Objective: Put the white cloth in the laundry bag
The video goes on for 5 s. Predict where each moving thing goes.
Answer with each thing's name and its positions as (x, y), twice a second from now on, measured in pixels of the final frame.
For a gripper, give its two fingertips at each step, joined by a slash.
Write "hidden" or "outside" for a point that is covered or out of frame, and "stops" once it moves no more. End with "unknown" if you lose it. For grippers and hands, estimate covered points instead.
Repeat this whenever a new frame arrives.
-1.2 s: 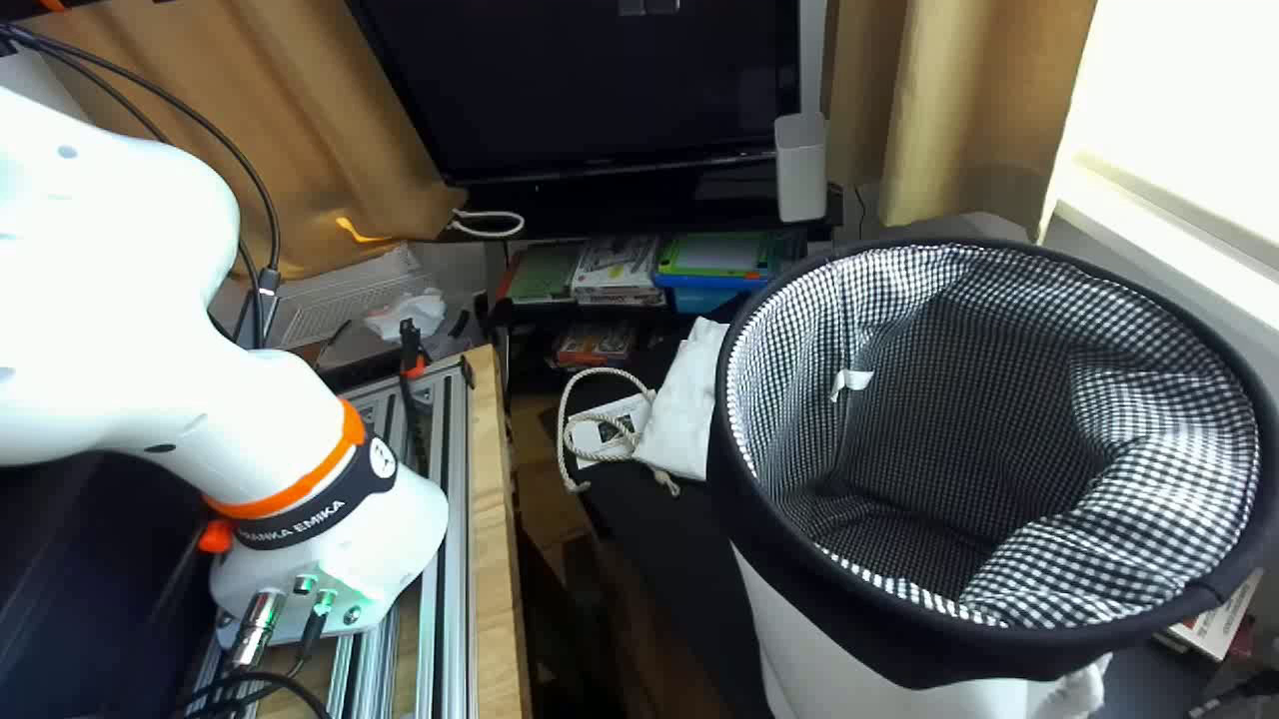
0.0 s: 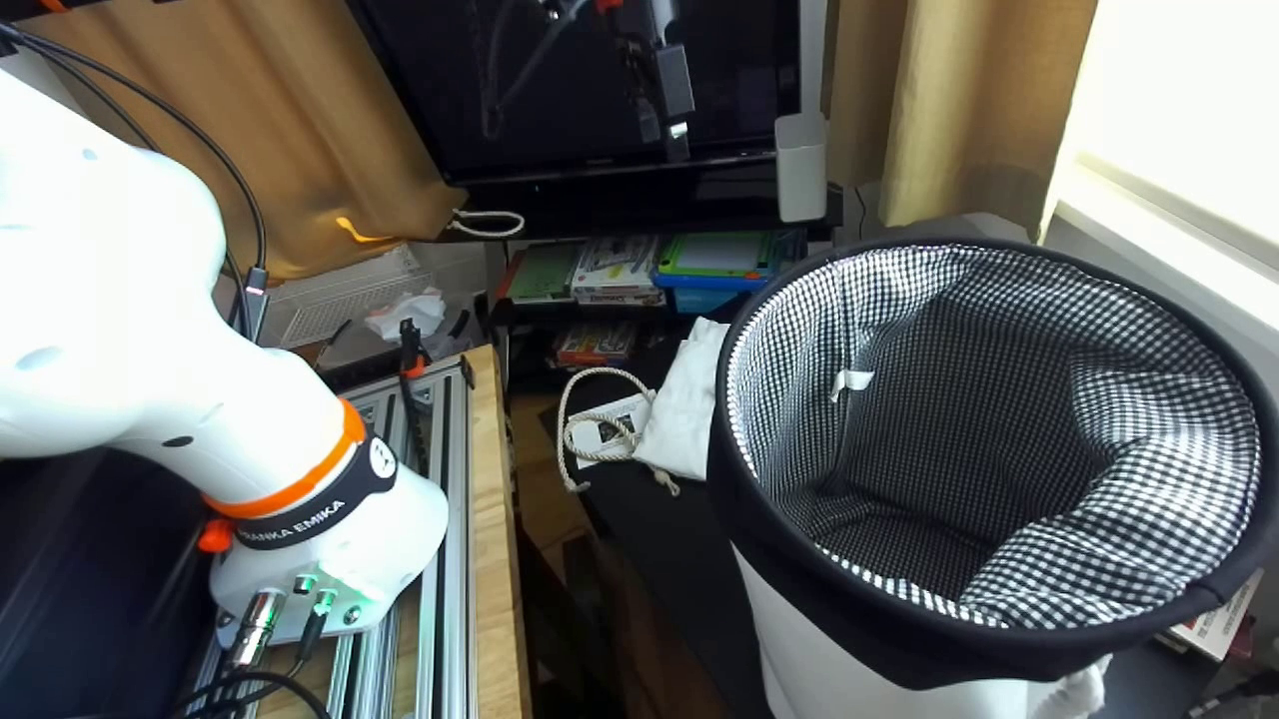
gripper: (681, 158)/(654, 141) (702, 251)/(678, 220) (708, 249)/(685, 218) (721, 341)/(708, 308) (713, 366)/(700, 333) (718, 371)/(705, 338) (714, 384)/(704, 349) (716, 403)/(710, 367) (732, 412)/(727, 375) (734, 405)/(729, 380) (737, 391)/(736, 384)

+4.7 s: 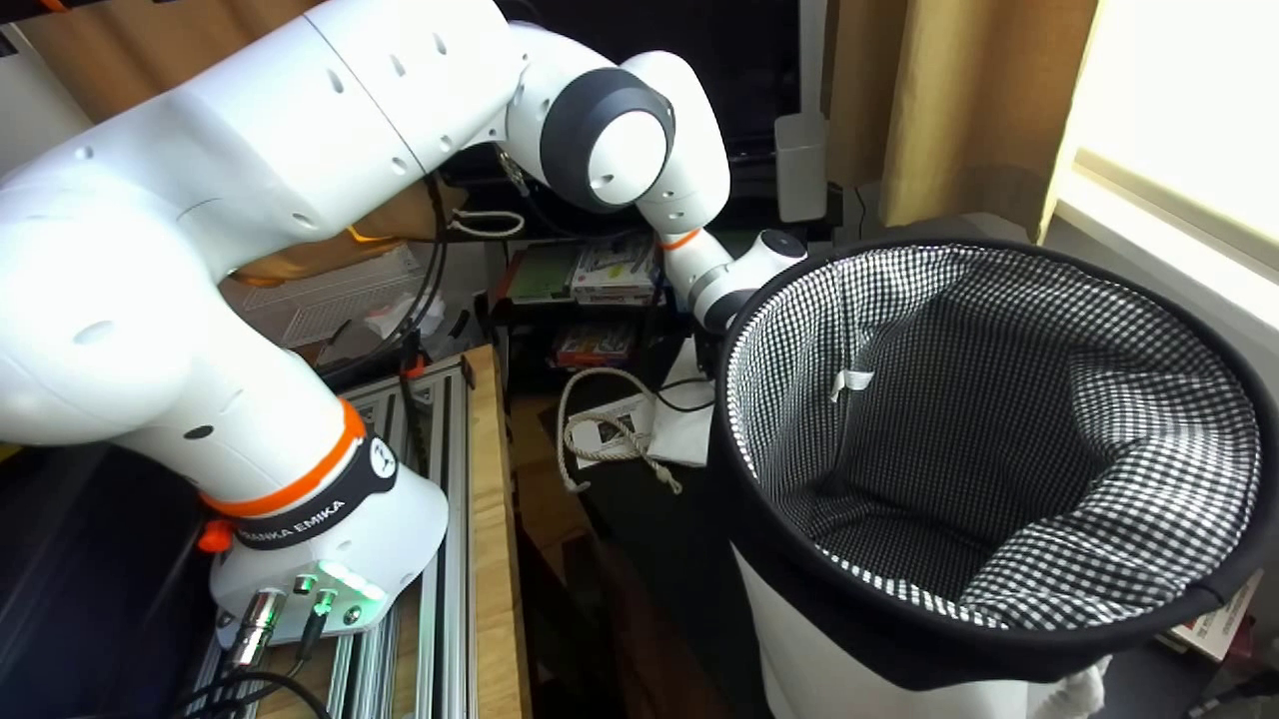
white cloth: (729, 401) (741, 400) (762, 367) (778, 298) (793, 256) (808, 222) (866, 144) (955, 112) (948, 345) (926, 530) (919, 563)
gripper: (734, 399)/(730, 382) (743, 387)/(741, 381) (758, 339)/(756, 333) (774, 266)/(773, 260) (765, 247)/(764, 241) (792, 196)/(790, 190) (843, 97)/(841, 93) outside (987, 40)/(988, 36) outside outside

